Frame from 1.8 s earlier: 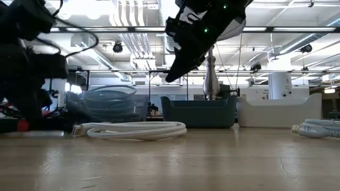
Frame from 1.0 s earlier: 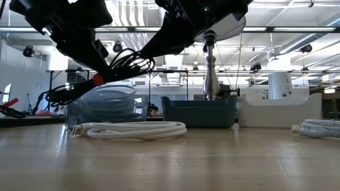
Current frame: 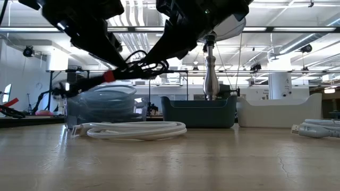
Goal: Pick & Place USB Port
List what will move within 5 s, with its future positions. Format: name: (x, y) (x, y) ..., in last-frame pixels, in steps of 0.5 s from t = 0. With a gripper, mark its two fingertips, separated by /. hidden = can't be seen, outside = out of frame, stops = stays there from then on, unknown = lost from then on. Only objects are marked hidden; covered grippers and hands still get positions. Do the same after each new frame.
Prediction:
black cable with red strap: (110, 75) (132, 95) (184, 75) (201, 92) (195, 104) hidden hidden hidden hidden hidden hidden
coiled white cable: (322, 128) (322, 128) (322, 128) (322, 128) (322, 128) (322, 128) (322, 128) (322, 128) (322, 129) (321, 129) (295, 111)
dark green bin: (199, 113) (199, 113) (199, 113) (197, 113) (189, 113) stops
robot's right gripper: (146, 60)/(146, 60) (161, 70)/(161, 70) (205, 48)/(205, 48) (209, 77)/(209, 77) (205, 99)/(205, 98) (203, 97)/(205, 97) (220, 74)/(221, 76) (284, 80)/(283, 83) (331, 118)/(335, 120) (331, 137)/(334, 138) (318, 133)/(319, 135)

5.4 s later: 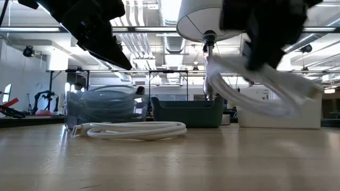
coiled white cable: (261, 86) (261, 68) (260, 50) (265, 78) (271, 91) (273, 96) (275, 105) (276, 109) stops
robot's left gripper: (131, 67)/(130, 65) (131, 67)/(130, 65) (131, 67)/(130, 65) (131, 67)/(131, 64) (131, 66)/(131, 64) (131, 66)/(131, 64) (131, 66)/(131, 64) (131, 66)/(131, 64) (132, 66)/(132, 63) (138, 97)/(136, 98) (139, 128)/(139, 132)
robot's right gripper: (250, 71)/(248, 75) (216, 45)/(216, 45) (246, 59)/(247, 58) (248, 88)/(250, 87) (252, 99)/(254, 98) (250, 99)/(255, 99) (248, 99)/(256, 98) (227, 82)/(234, 83) (211, 64)/(217, 69) (210, 82)/(215, 87) (202, 71)/(207, 78)

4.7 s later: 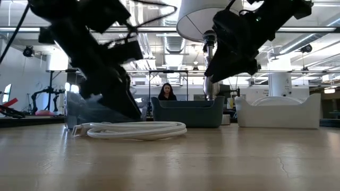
coiled white cable: (132, 131) (136, 129) (152, 120) (168, 112) (170, 113) (175, 113) (180, 114) (210, 104) (234, 76) (258, 80) (275, 93)
robot's left gripper: (139, 114)/(139, 117) (140, 128)/(141, 131) (157, 114)/(157, 114) (170, 99)/(171, 99) (172, 97)/(172, 98) (174, 94)/(174, 94) (174, 93)/(175, 94) (172, 95)/(174, 96) stops
robot's right gripper: (206, 76)/(212, 82) (202, 74)/(208, 81) (187, 75)/(193, 84) (179, 84)/(184, 90) (190, 91)/(195, 94) (194, 97)/(196, 98) (198, 99)/(198, 99) (223, 90)/(223, 90) (247, 56)/(248, 56) (275, 54)/(276, 54) (292, 74)/(293, 74)

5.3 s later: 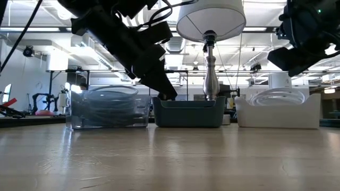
looped black cable: hidden hidden hidden hidden hidden hidden hidden hidden (288, 93) (223, 77) (197, 79)
robot's left gripper: (172, 95)/(174, 96) (173, 94)/(175, 95) (172, 95)/(175, 95) (172, 95)/(175, 96) (174, 92)/(176, 94) (176, 91)/(178, 92) (176, 91)/(178, 92) (177, 89)/(179, 90) (164, 58)/(165, 58) (151, 59)/(152, 60) (147, 66)/(148, 67)
robot's right gripper: (291, 76)/(295, 75) (280, 69)/(286, 67) (297, 65)/(302, 69) outside outside outside outside outside (224, 46)/(224, 47) (178, 38)/(177, 38) (185, 65)/(185, 64)

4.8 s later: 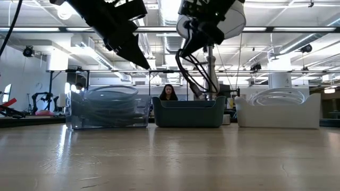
looped black cable: (197, 73) (198, 88) (195, 92) (186, 99) stops
robot's left gripper: (147, 66)/(148, 66) (147, 66)/(148, 67) (147, 67)/(148, 67) (147, 67)/(148, 67) (134, 39)/(136, 38) (104, 29)/(104, 27) (89, 27)/(87, 24) (82, 34)/(81, 32) (82, 38)/(81, 36) stops
robot's right gripper: (182, 56)/(182, 56) (183, 74)/(183, 73) (182, 73)/(182, 72) (177, 62)/(176, 61) (215, 27)/(212, 29) (240, 3)/(238, 5) (260, 11)/(258, 13) (278, 13)/(274, 16) (292, 2)/(288, 5) (299, 6)/(293, 9) (298, 5)/(294, 7)

